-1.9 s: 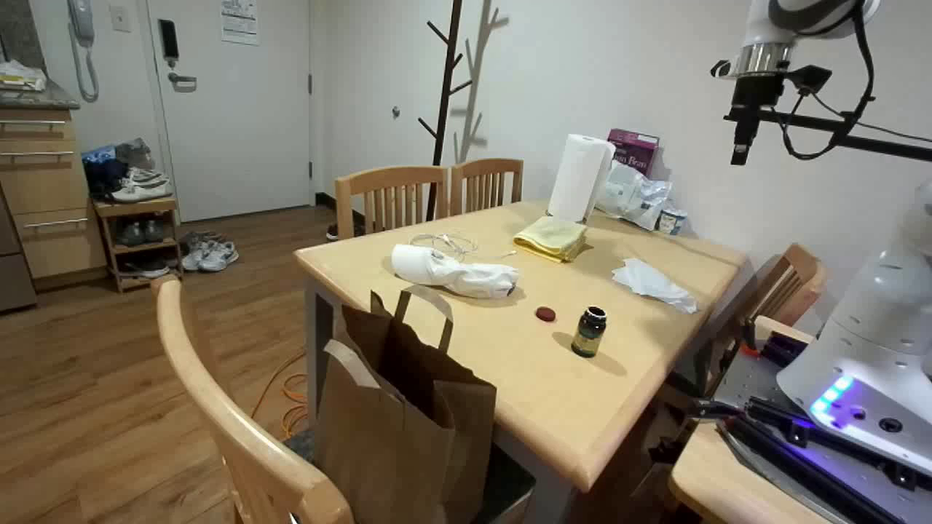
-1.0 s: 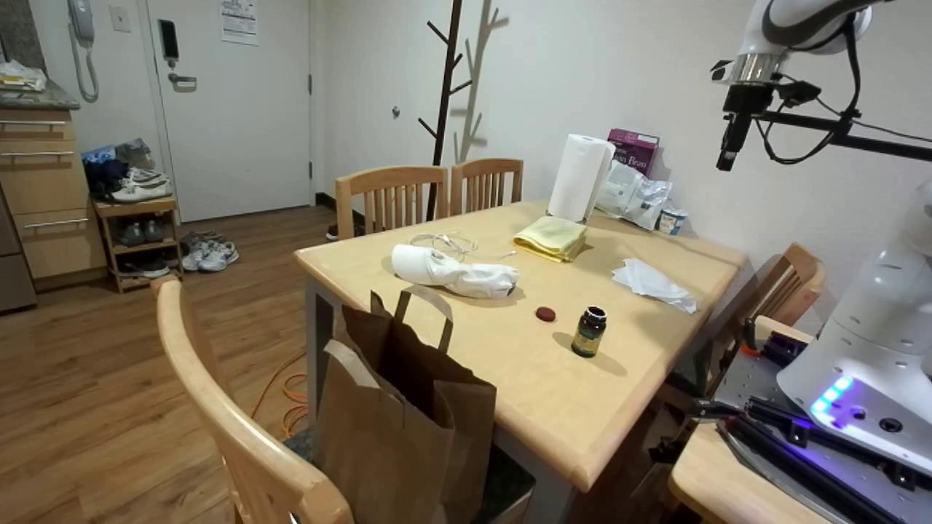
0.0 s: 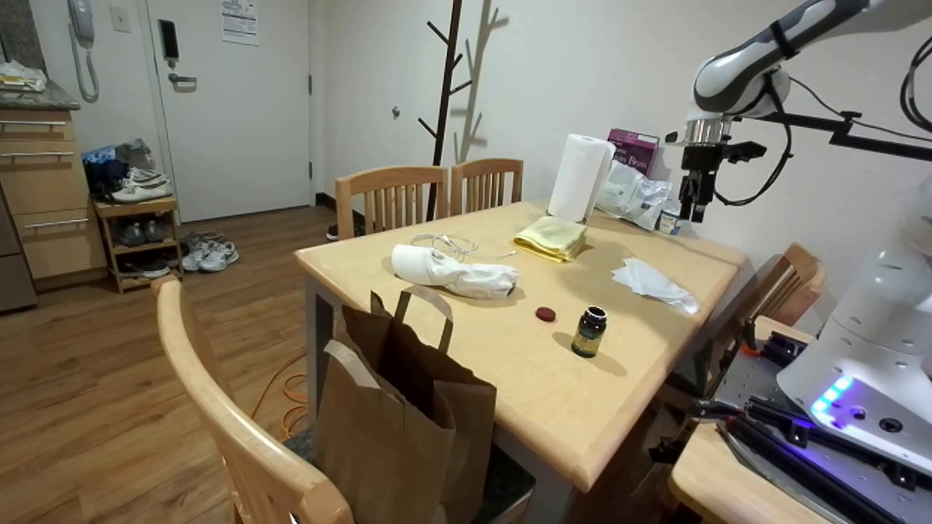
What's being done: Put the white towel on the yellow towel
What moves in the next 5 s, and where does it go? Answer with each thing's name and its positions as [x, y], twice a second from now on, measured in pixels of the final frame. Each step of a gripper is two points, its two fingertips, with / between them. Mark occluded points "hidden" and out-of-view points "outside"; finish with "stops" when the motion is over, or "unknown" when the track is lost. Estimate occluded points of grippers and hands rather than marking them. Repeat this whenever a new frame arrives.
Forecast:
gripper: [685, 220]/[696, 223] [670, 243]/[680, 245] [659, 263]/[662, 272] [656, 263]/[657, 277] [653, 264]/[650, 277] [657, 268]/[657, 279] [657, 262]/[658, 276] [645, 250]/[647, 268] [644, 266]/[647, 283] [640, 277]/[643, 289] [635, 276]/[637, 281]

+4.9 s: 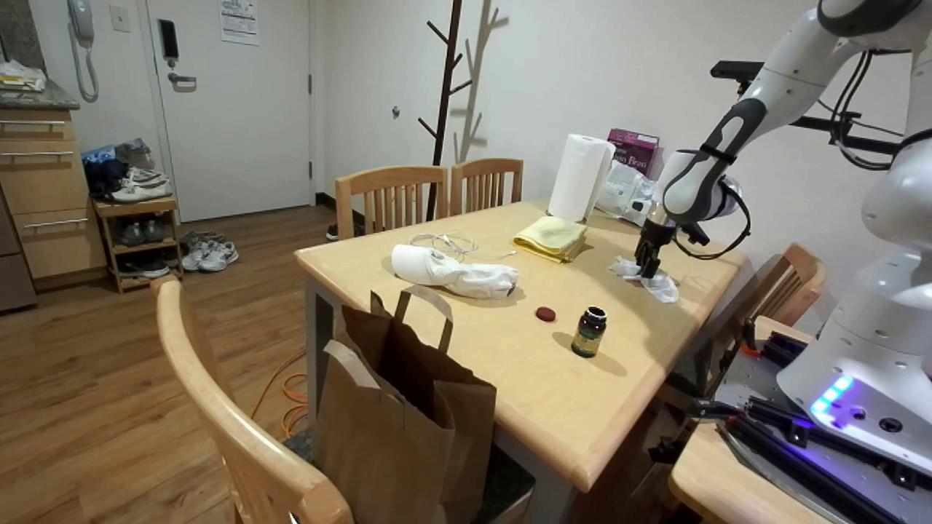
white towel: [647, 278] [632, 258] [617, 239] [627, 233] [635, 233] [620, 221] [589, 210] [570, 209] [564, 218] [565, 225] [564, 228]
gripper: [636, 277]/[638, 283] [623, 260]/[623, 261] [613, 226]/[613, 227] [606, 198]/[607, 199] [633, 224]/[633, 225] [619, 212]/[619, 213] [580, 192]/[580, 192] [572, 194]/[572, 194] [554, 210]/[555, 211] [567, 221]/[568, 221] [556, 223]/[557, 223]

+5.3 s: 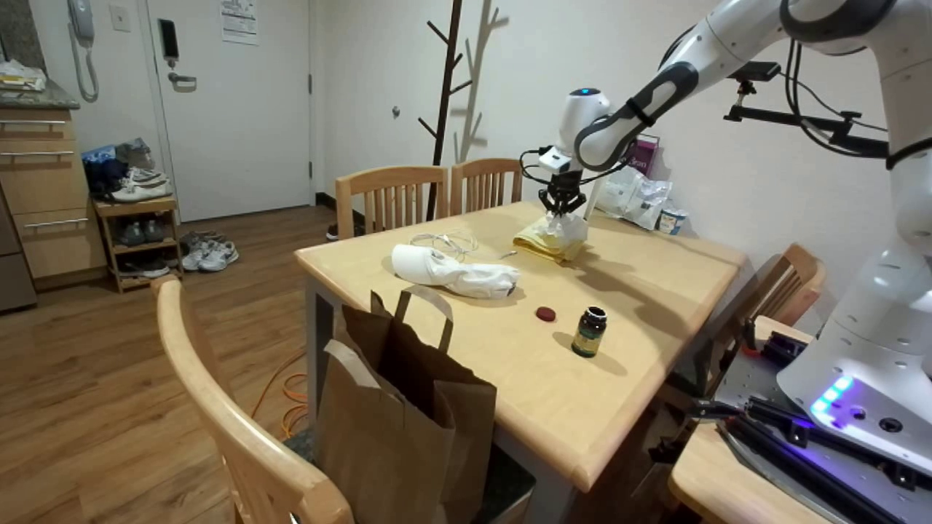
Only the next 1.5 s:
gripper: [556, 223]/[557, 223] [558, 221]/[574, 224] [564, 199]/[592, 207] [591, 180]/[619, 187]

